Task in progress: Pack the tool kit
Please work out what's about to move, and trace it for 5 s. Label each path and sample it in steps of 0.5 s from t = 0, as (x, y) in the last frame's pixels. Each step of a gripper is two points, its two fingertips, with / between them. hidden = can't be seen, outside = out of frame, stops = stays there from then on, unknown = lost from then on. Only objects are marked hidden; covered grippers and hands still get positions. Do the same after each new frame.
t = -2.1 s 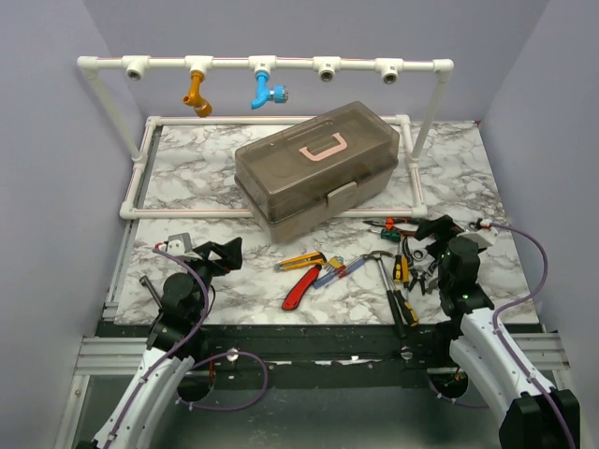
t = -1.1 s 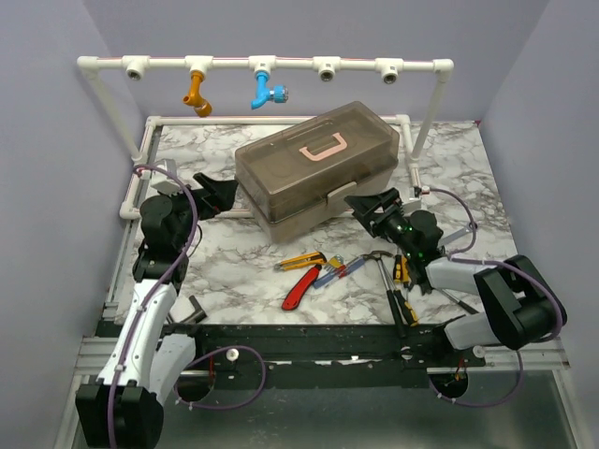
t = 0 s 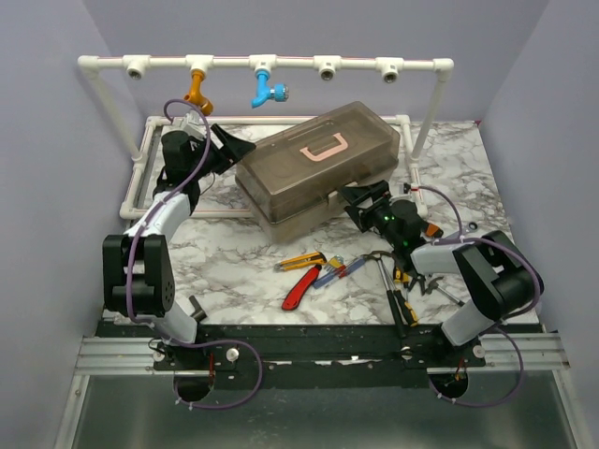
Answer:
translucent brown toolbox with pink handle: (317, 172) (306, 173) (284, 174) (263, 176) (257, 178) (251, 181) (247, 182) (247, 182) (247, 182) (243, 179) (242, 179)
red-handled folding knife: (301, 287) (301, 287) (301, 287) (301, 287) hidden hidden hidden (339, 267) (339, 267) (340, 269) (353, 279)
hex key set in yellow holder: (334, 264) (334, 264) (334, 264) (334, 264) hidden hidden hidden (331, 247) hidden hidden hidden
blue-handled screwdriver: (336, 272) (336, 272) (336, 272) (338, 271) (342, 268) (346, 265) (350, 259) (354, 250) hidden hidden hidden
robot's left gripper: (242, 153)/(254, 144) (252, 176)/(262, 174) (244, 190)/(256, 189) (206, 217)/(224, 213) (197, 235)/(225, 227) (191, 217)/(222, 209) (190, 207)/(224, 201) (188, 202)/(223, 198) (202, 181)/(238, 178) (188, 194)/(219, 181) (190, 203)/(219, 188)
robot's right gripper: (339, 189)/(345, 207) (339, 195)/(342, 208) (324, 205)/(328, 217) (279, 251)/(286, 260) (265, 271)/(283, 277) (265, 290)/(288, 291) (324, 267)/(349, 272) (347, 247)/(374, 253) (299, 243)/(326, 246) (292, 250)/(317, 252) (341, 250)/(352, 252)

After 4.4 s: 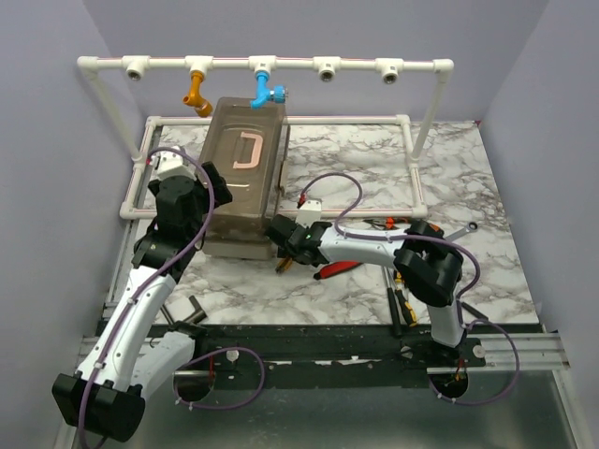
translucent brown toolbox with pink handle: (243, 179) (242, 179) (241, 178) (239, 178) (239, 178) (237, 178) (249, 186) (263, 195) (267, 199) stops
yellow utility knife: (293, 254) hidden (362, 250) (368, 246) stops
red-handled folding knife: (339, 268) (343, 273) (366, 287) (372, 292) stops
robot's left gripper: (190, 190)/(223, 179) (189, 205)/(218, 189) (191, 202)/(221, 187) (169, 187)/(201, 175) (185, 186)/(212, 174) (197, 188)/(219, 178) (203, 195)/(223, 187) (224, 233)/(245, 230) (227, 236)/(248, 235) (220, 232)/(247, 232) (204, 224)/(234, 221)
robot's right gripper: (289, 248)/(315, 250) (325, 251)/(337, 253) (353, 235)/(381, 240) (297, 189)/(321, 195) (291, 173)/(301, 187) (283, 176)/(285, 187) (287, 187)/(289, 198) (307, 218)/(312, 223) (323, 235)/(333, 238) (325, 227)/(350, 232) (333, 224)/(355, 229)

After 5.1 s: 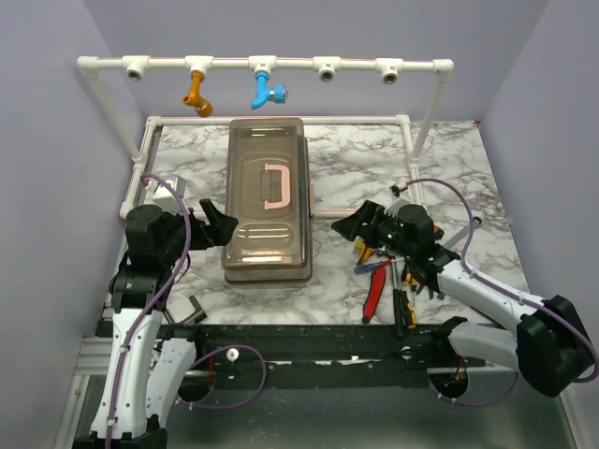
robot's left gripper: (207, 221)/(236, 218) (218, 217)/(244, 211) (221, 214)/(246, 207) (223, 213)/(247, 206) (227, 214)/(250, 208) (226, 215)/(250, 210) (226, 217)/(249, 212) (215, 213)/(243, 212) (252, 193)/(280, 197) (281, 190)/(303, 193) (288, 194)/(306, 195)
robot's right gripper: (334, 224)/(353, 229) (317, 217)/(319, 228) (309, 203)/(311, 212) (307, 199)/(306, 207) (310, 207)/(310, 213) (314, 212)/(320, 217) (321, 208)/(336, 215) (321, 197)/(339, 202) (323, 196)/(345, 201) (346, 200)/(368, 208) (343, 202)/(366, 209)

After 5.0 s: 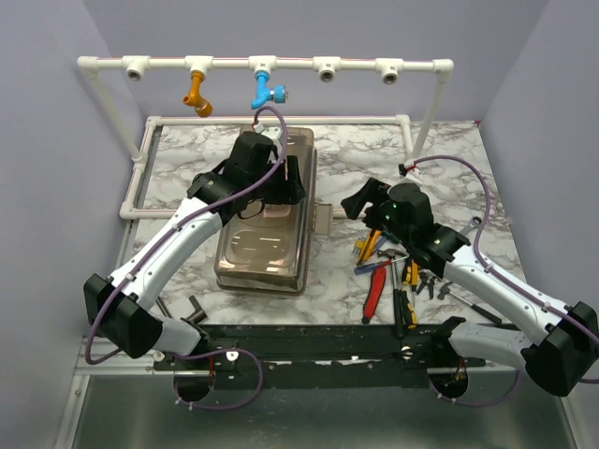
translucent brown toolbox with pink handle: (267, 210) (282, 221) (288, 225) (288, 225) (288, 226) (290, 226) (298, 225) (297, 225) stops
robot's left gripper: (288, 194)/(306, 195) (298, 203)/(304, 202) (297, 202)/(300, 201) (296, 195)/(300, 195) (299, 203)/(320, 205) (310, 207)/(332, 211) (318, 207)/(331, 207) (318, 209)/(329, 209) (318, 209)/(329, 209) (316, 207)/(326, 206) (317, 209)/(321, 208)
robot's right gripper: (344, 202)/(366, 209) (331, 208)/(352, 215) (324, 186)/(342, 190) (306, 194)/(314, 195) (345, 185)/(367, 193) (353, 204)/(376, 211) (343, 213)/(361, 217) (332, 204)/(332, 204) (326, 206)/(327, 206) (314, 199)/(314, 199) (322, 197)/(322, 197)

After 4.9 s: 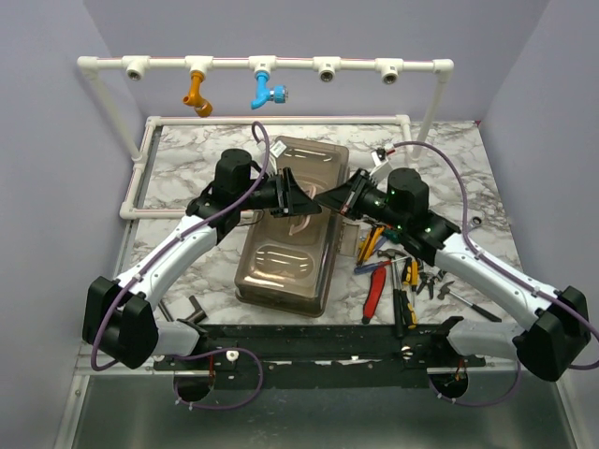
translucent brown toolbox with pink handle: (293, 226) (292, 226) (286, 223) (279, 229) (273, 232) (301, 226) (308, 226) (308, 226) (307, 226) (305, 226) (295, 224)
robot's left gripper: (317, 209)/(321, 208) (311, 206)/(314, 205) (295, 198)/(298, 197) (288, 204)/(291, 203) (275, 209)/(278, 208) (239, 191)/(240, 191) (247, 198)/(260, 197) (290, 191)/(315, 197) (296, 194)/(317, 199) (302, 202)/(302, 202) (265, 197)/(266, 197)
robot's right gripper: (315, 198)/(316, 198) (354, 181)/(357, 182) (345, 210)/(368, 216) (335, 204)/(359, 208) (334, 204)/(342, 205) (352, 195)/(353, 195) (352, 192)/(353, 192) (351, 192)/(352, 192) (349, 192)/(351, 192) stops

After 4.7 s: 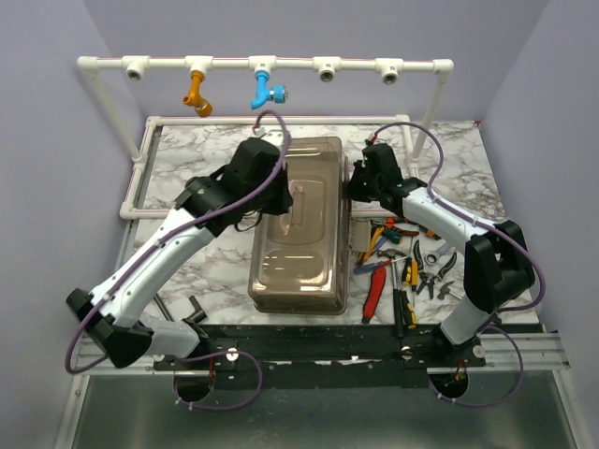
translucent brown toolbox with pink handle: (299, 225) (292, 223) (285, 220) (282, 220) (279, 221) (276, 223) (270, 229) (267, 235) stops
robot's left gripper: (290, 200)/(290, 200) (258, 196)/(258, 196) (233, 194)/(233, 194) (212, 196)/(212, 196) (204, 205)/(204, 205) (199, 207)/(200, 207) (148, 224)/(179, 212) (140, 212)/(175, 199) (162, 217)/(194, 206) (164, 202)/(197, 194) (212, 217)/(240, 221)
robot's right gripper: (346, 192)/(348, 193) (345, 192)/(346, 192) (345, 192)/(346, 192) (345, 192)/(347, 192) (348, 191)/(349, 191) (349, 192)/(351, 192) (351, 197)/(352, 197) (350, 199)/(351, 200) (346, 198)/(347, 198) (339, 191)/(342, 193) (358, 173)/(377, 181)

